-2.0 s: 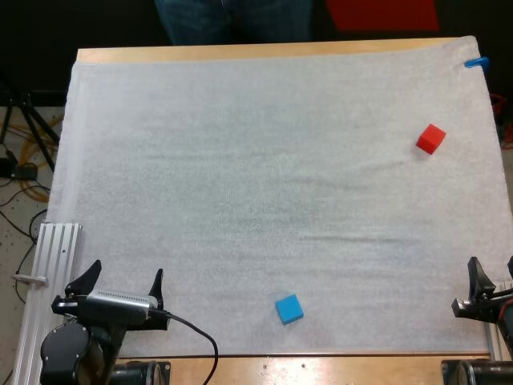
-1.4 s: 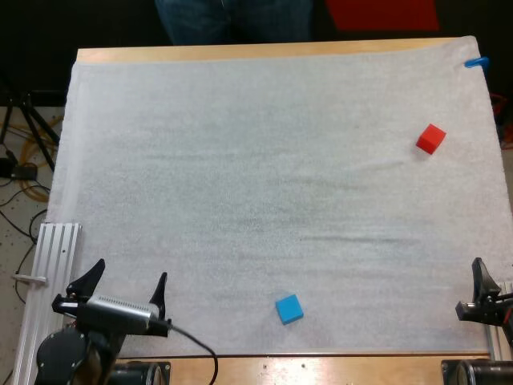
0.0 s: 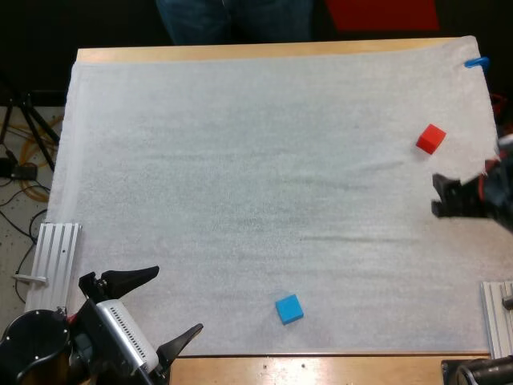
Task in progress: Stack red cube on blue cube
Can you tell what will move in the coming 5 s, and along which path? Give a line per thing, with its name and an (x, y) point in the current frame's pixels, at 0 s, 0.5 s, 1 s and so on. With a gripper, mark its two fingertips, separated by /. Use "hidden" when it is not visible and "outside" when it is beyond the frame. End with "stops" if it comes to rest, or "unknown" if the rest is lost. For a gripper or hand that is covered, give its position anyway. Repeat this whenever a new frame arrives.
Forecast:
robot's left gripper: (170, 321)/(175, 280) (170, 321)/(175, 280) (170, 321)/(175, 280) (170, 321)/(175, 280) (170, 320)/(175, 280) (169, 323)/(175, 282) (162, 325)/(169, 282) (160, 323)/(165, 279) stops
robot's right gripper: (475, 191)/(460, 151) (461, 145)/(443, 104) (460, 137)/(448, 98) (441, 146)/(431, 111) (438, 148)/(430, 124) (455, 130)/(447, 103) (434, 121)/(422, 89) (366, 197)/(345, 169) (325, 279)/(300, 256) (314, 288)/(291, 265) (302, 308)/(278, 288)

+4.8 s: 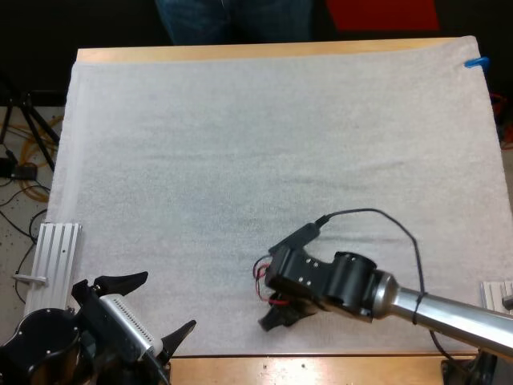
robot's left gripper: (162, 324)/(167, 278) (162, 324)/(167, 278) (162, 324)/(167, 278) (162, 324)/(167, 278) (162, 324)/(167, 278) (169, 306)/(167, 262) (183, 234)/(176, 189) (133, 195)/(111, 149) (118, 236)/(92, 201) (121, 327)/(93, 315) (139, 369)/(123, 338)
robot's right gripper: (302, 303)/(278, 283) (304, 312)/(281, 292) (299, 310)/(276, 291) (302, 312)/(276, 291) (300, 306)/(273, 283) (316, 274)/(289, 250) (376, 185)/(359, 154) (492, 156)/(485, 119) outside outside (502, 280)/(506, 261)

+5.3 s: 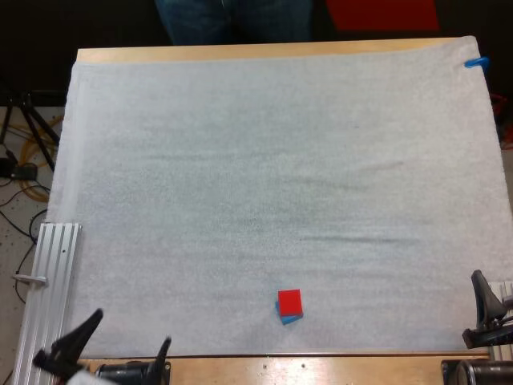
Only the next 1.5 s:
robot's left gripper: (138, 345)/(123, 315) (135, 299)/(114, 264) (137, 295)/(117, 259) (137, 294)/(117, 258)
robot's right gripper: (503, 280)/(505, 262) (498, 280)/(498, 261) (482, 287)/(481, 263) (485, 284)/(484, 260)

